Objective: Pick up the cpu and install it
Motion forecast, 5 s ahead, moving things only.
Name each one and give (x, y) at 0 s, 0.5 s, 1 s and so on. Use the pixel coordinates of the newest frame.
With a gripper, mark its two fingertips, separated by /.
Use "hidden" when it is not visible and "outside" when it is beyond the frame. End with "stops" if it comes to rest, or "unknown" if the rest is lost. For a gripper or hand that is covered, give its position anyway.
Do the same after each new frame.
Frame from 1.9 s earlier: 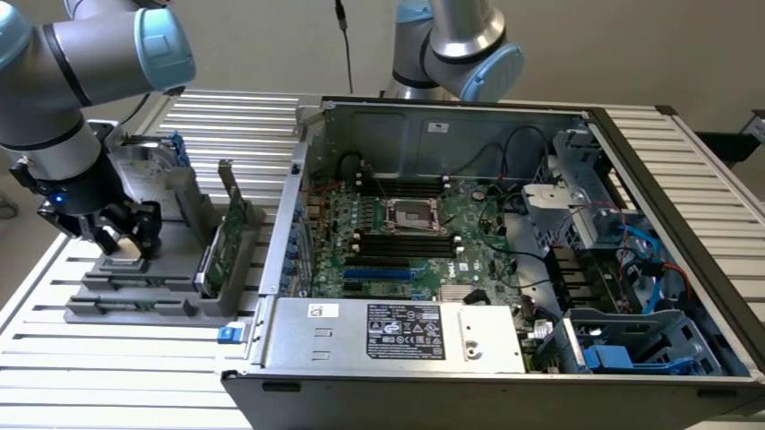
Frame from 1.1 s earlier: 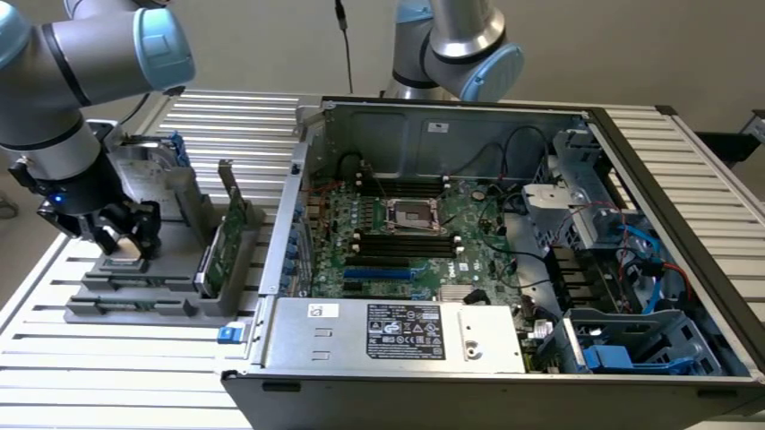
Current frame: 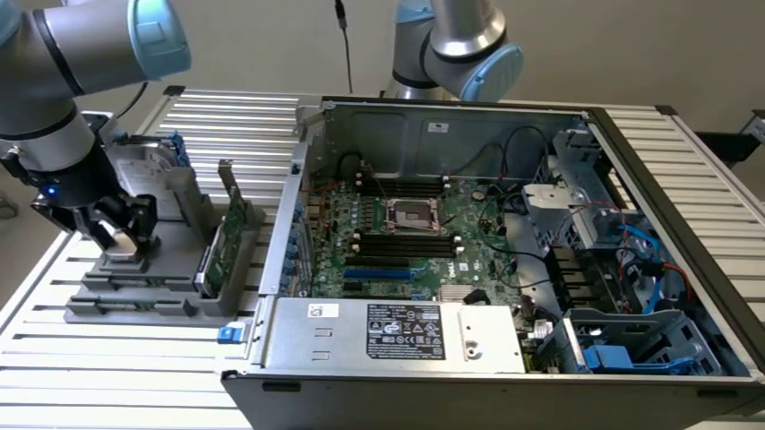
square silver CPU: (122, 245) (114, 236) (107, 226) (99, 214) (99, 202) (103, 189) (114, 175) (127, 166) (141, 159) (156, 151) (172, 147)
gripper: (143, 248)/(111, 247) (137, 239)/(104, 238) (131, 229)/(96, 227) (125, 217)/(89, 215) (122, 205)/(85, 203) (131, 193)/(93, 191) (143, 179)/(103, 177) (155, 165)/(114, 163) (167, 157)/(127, 154) (183, 154)/(142, 151) (200, 151)/(159, 148)

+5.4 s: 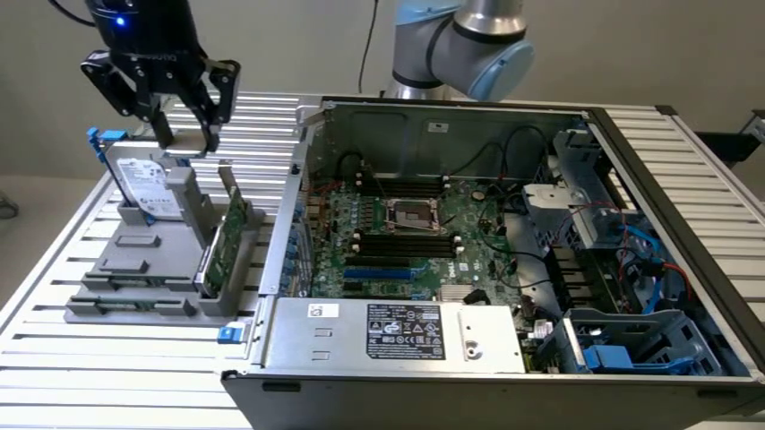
square silver CPU: (186, 145) (204, 141) (222, 137) (240, 135) (258, 132) (274, 130) (291, 127) (307, 125) (325, 124) (342, 124) (360, 123)
gripper: (214, 149)/(173, 146) (230, 145)/(189, 143) (247, 142)/(207, 140) (266, 139)/(226, 137) (283, 137)/(243, 134) (299, 135)/(259, 133) (314, 134)/(275, 131) (330, 132)/(291, 129) (346, 131)/(307, 128) (363, 129)/(324, 127) (380, 128)/(342, 125)

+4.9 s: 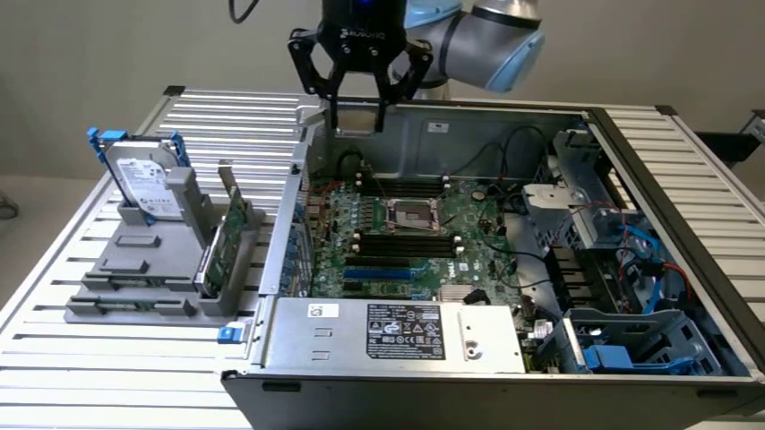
square silver CPU: (356, 123) (374, 121) (391, 121) (407, 124) (419, 126) stops
gripper: (377, 129)/(338, 126) (394, 128)/(355, 125) (411, 127)/(373, 124) (427, 129)/(390, 126) (440, 133)/(404, 130) stops

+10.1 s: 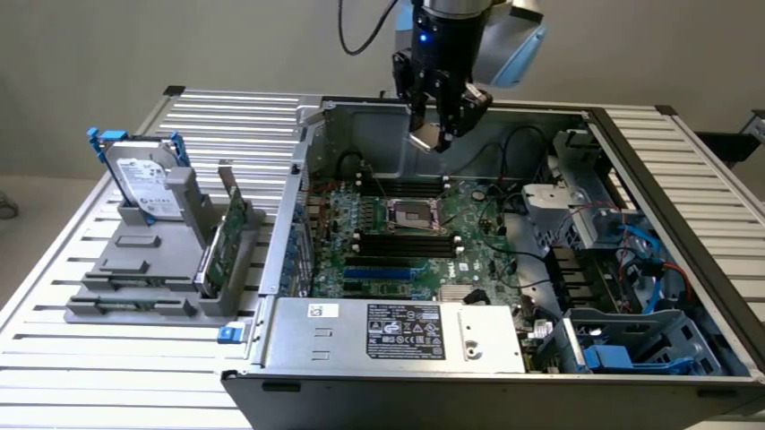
square silver CPU: (428, 137) (428, 139) (428, 141) (429, 142) (431, 144) (432, 145) (433, 147) (434, 149) (432, 153) (428, 156) (422, 162)
gripper: (441, 148)/(417, 132) (441, 150)/(419, 132) (440, 152)/(421, 133) (440, 154)/(423, 134) (439, 156)/(425, 135) (439, 157)/(427, 136) (438, 159)/(429, 138) (437, 161)/(431, 140) (435, 165)/(431, 143) (428, 168)/(426, 147) (421, 172)/(420, 151)

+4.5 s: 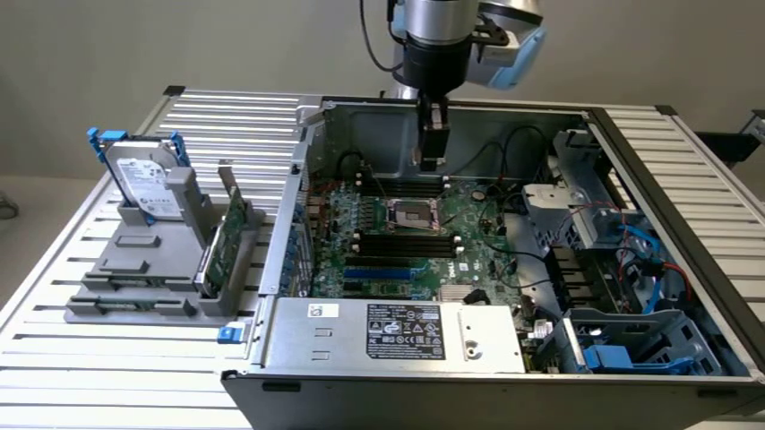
square silver CPU: (428, 156) (422, 162) (418, 167) (416, 171) (415, 175) (414, 180) (414, 184) (413, 188) (412, 193) (412, 196) (411, 200)
gripper: (428, 168)/(426, 147) (421, 172)/(420, 151) (416, 177)/(416, 156) (416, 183)/(415, 162) (416, 190)/(415, 168) (415, 195)/(415, 173) (414, 198)/(414, 176) (413, 202)/(413, 179) (413, 204)/(412, 182) (412, 207)/(412, 185) (411, 211)/(411, 189)

